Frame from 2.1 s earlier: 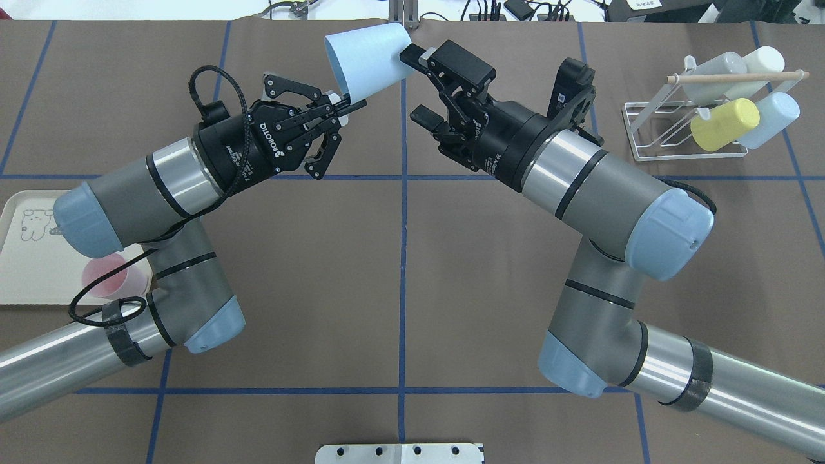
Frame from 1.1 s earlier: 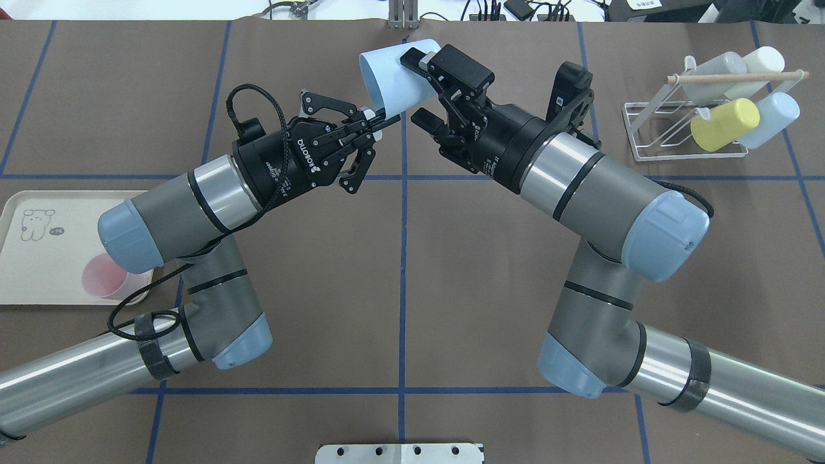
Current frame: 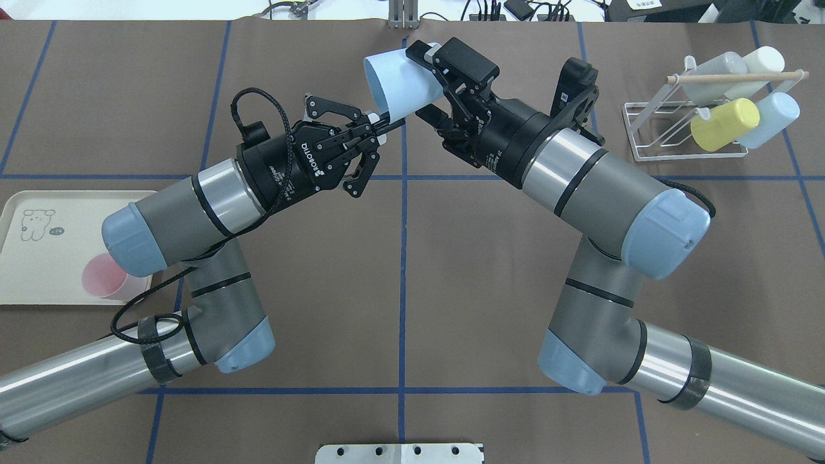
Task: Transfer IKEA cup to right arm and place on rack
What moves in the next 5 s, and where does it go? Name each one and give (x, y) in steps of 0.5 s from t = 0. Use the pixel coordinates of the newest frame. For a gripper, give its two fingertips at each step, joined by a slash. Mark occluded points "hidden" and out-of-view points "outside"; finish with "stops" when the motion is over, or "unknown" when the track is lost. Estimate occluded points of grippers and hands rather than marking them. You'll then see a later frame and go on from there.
light blue cup: (404, 81) (405, 81) (408, 77) (419, 63) (466, 37) (522, 32) (584, 20) (640, 26) (694, 39) (732, 52) (721, 68)
robot's left gripper: (402, 116)/(402, 114) (403, 115)/(402, 114) (406, 128)/(398, 106) (402, 152)/(377, 87) (393, 144)/(372, 81) (363, 110)/(364, 52) (311, 108)/(333, 64) (217, 111)/(244, 83) (170, 115)/(199, 94) (161, 120)/(190, 99) (156, 123)/(185, 103)
robot's right gripper: (412, 50)/(420, 105) (414, 48)/(422, 103) (416, 48)/(420, 90) (426, 34)/(429, 77) (470, 7)/(479, 46) (518, 8)/(541, 36) outside/(614, 7) (660, 20)/(704, 27) (706, 49)/(753, 52) (708, 57)/(755, 59) (696, 77)/(741, 79)

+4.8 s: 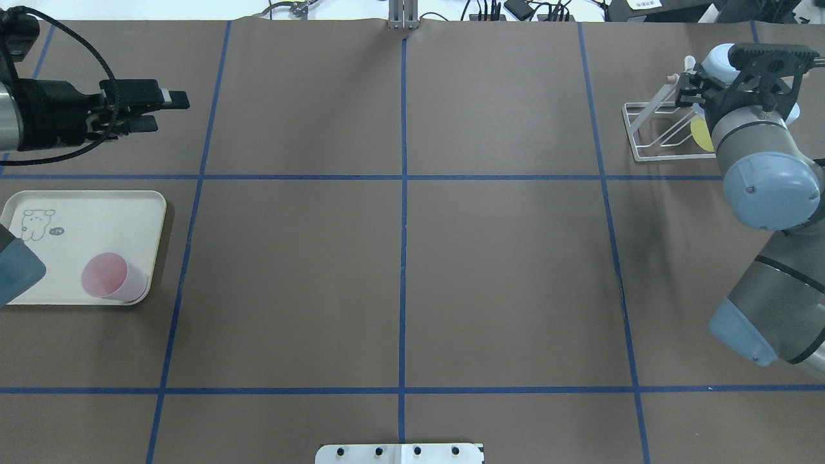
light blue cup: (723, 64) (718, 75) (711, 86) (707, 94) (706, 100) (698, 111) (690, 122) hidden hidden hidden hidden
robot's left gripper: (159, 122)/(187, 101) (155, 124)/(184, 104) (155, 124)/(183, 104) (155, 124)/(184, 104) (155, 125)/(184, 105) (154, 124)/(183, 104) (154, 125)/(183, 104) (127, 137)/(159, 123) (71, 177)/(112, 177) (43, 208)/(88, 215) (55, 246)/(101, 256)
robot's right gripper: (698, 70)/(744, 72) (692, 85)/(737, 86) (687, 93)/(731, 94) (682, 99)/(725, 100) (684, 105)/(726, 106) (681, 108)/(731, 109) (673, 108)/(730, 109) (652, 102)/(710, 103) (620, 95)/(675, 99) (569, 87)/(617, 105) (546, 87)/(592, 110)

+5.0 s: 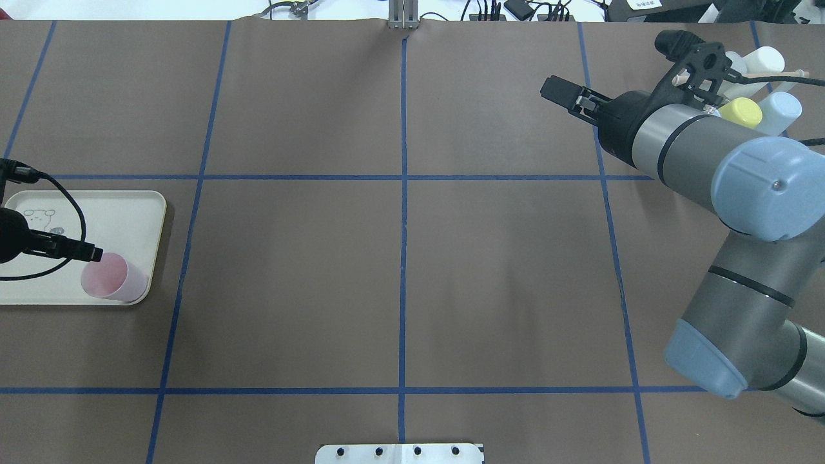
pink cup: (113, 277) (113, 277) (113, 277) (113, 277) (113, 277) (113, 277) (107, 277) (85, 236) (91, 174) (148, 96) (195, 52)
robot's left gripper: (54, 244)/(100, 253) (61, 256)/(105, 266) (68, 260)/(104, 268) (75, 267)/(108, 274) (88, 271)/(102, 274) (89, 273)/(102, 276) (92, 274)/(93, 274) (56, 251)/(57, 251) (67, 172)/(68, 171) (125, 104)/(126, 103) (188, 69)/(189, 68)
robot's right gripper: (547, 87)/(593, 110) (543, 88)/(588, 111) (540, 93)/(585, 115) (540, 94)/(585, 116) (540, 94)/(585, 116) (540, 94)/(585, 116) (540, 94)/(585, 116) (536, 91)/(581, 113) (523, 74)/(562, 105) (513, 58)/(539, 101) (502, 55)/(521, 101)

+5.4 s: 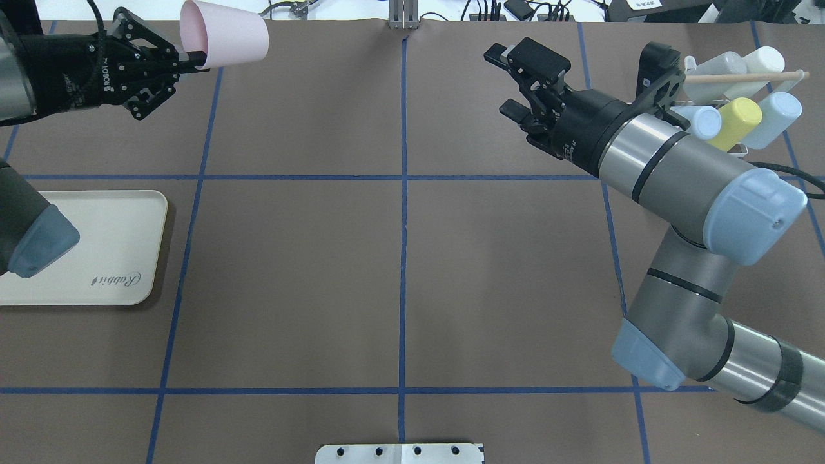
pink cup: (224, 34) (269, 56) (303, 61) (345, 71) (375, 80) (394, 87) (413, 93) (424, 101) (432, 107) (444, 98) (462, 74)
robot's left gripper: (210, 61)/(210, 59) (257, 89)/(256, 87) (299, 97)/(298, 95) (346, 107)/(345, 105) (371, 112)/(370, 110) (390, 113)/(389, 111) (408, 126)/(408, 124) (422, 134)/(421, 132) (432, 140)/(432, 138) (434, 141)/(433, 137) (439, 161)/(420, 115)
robot's right gripper: (482, 51)/(494, 102) (448, 44)/(459, 99) (444, 44)/(446, 99) (443, 55)/(444, 108) (440, 62)/(445, 111) (442, 63)/(448, 110) (441, 63)/(446, 111) (440, 64)/(445, 112) (439, 63)/(444, 111) (438, 62)/(443, 108) (437, 63)/(441, 98)

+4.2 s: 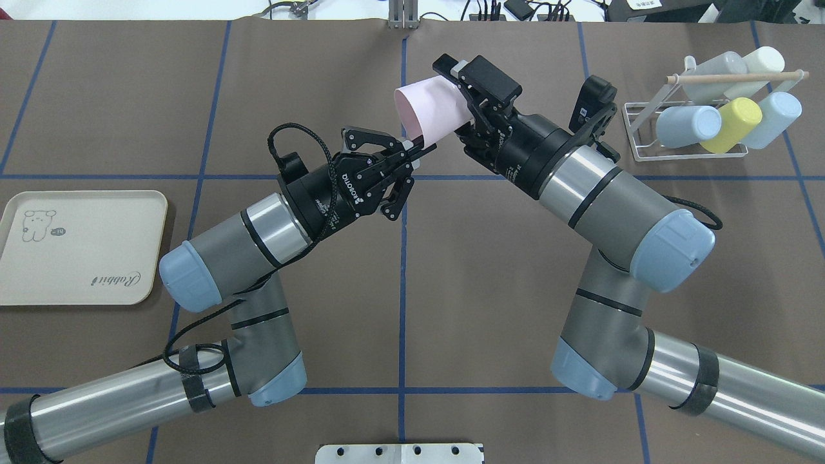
pink cup: (434, 110) (453, 86) (472, 62) (490, 39) (554, 10) (613, 2) (641, 2) (651, 3) (678, 23) (693, 36) (695, 39)
robot's left gripper: (433, 140)/(433, 138) (438, 149)/(428, 126) (437, 169)/(412, 109) (433, 166)/(408, 106) (428, 156)/(410, 102) (422, 134)/(425, 87) (387, 115)/(416, 77) (302, 109)/(335, 84) (268, 110)/(303, 89) stops
robot's right gripper: (439, 62)/(444, 110) (437, 63)/(440, 99) (440, 59)/(443, 94) (494, 0)/(493, 40) outside outside outside outside outside outside/(736, 9) (698, 10)/(735, 20)

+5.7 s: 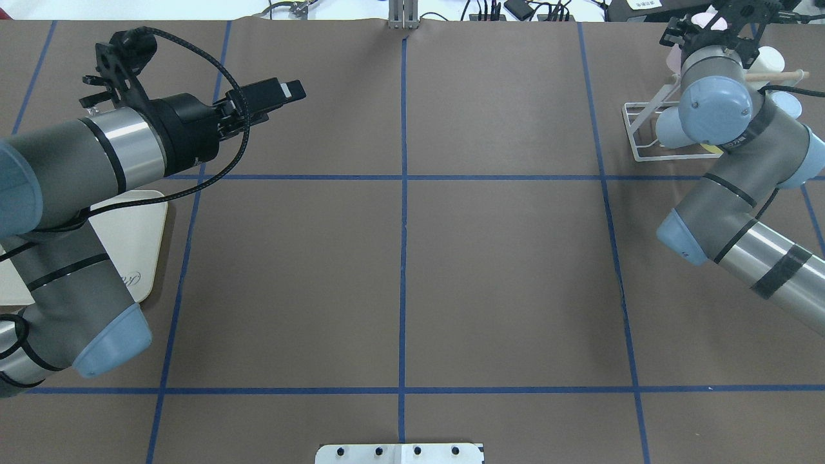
pink cup: (691, 46) (688, 53) (685, 59) (672, 73) stops
robot's left gripper: (267, 110)/(301, 89) (266, 112)/(300, 91) (266, 112)/(300, 91) (266, 112)/(300, 91) (262, 111)/(296, 90) (207, 78)/(244, 62) (90, 57)/(136, 63) (7, 57)/(61, 83) outside outside outside
robot's right gripper: (687, 22)/(724, 32) (684, 36)/(720, 45) (682, 41)/(718, 50) (673, 43)/(723, 55) (671, 31)/(721, 44) outside outside outside outside outside outside

